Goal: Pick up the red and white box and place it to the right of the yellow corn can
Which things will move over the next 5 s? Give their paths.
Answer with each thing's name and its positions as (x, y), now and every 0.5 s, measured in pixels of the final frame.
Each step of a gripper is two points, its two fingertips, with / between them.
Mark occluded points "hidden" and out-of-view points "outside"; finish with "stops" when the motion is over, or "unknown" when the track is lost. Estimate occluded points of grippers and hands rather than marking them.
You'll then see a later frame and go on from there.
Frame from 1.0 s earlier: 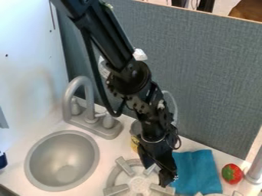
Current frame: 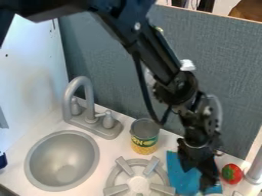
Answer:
red and white box: hidden hidden hidden hidden hidden hidden (246, 186) (212, 166) (178, 147) (176, 141) (173, 138)
black robot gripper: (186, 171)/(203, 191) (218, 173)/(238, 194) (237, 174)/(259, 194) outside outside outside (238, 183)/(248, 187) (204, 163)/(216, 166) (169, 143)/(183, 146) (168, 137)/(182, 140) (166, 133)/(179, 136)

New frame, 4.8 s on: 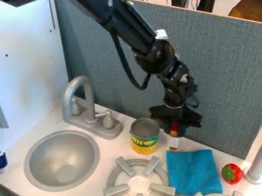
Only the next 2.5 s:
red and white box: (174, 137) (171, 138) (167, 139) (163, 139) (162, 138) (161, 138)
black robot gripper: (168, 133)/(181, 136) (164, 134)/(177, 137) (161, 135)/(173, 138) (156, 135)/(170, 138) (149, 133)/(169, 138) (144, 131)/(168, 137)

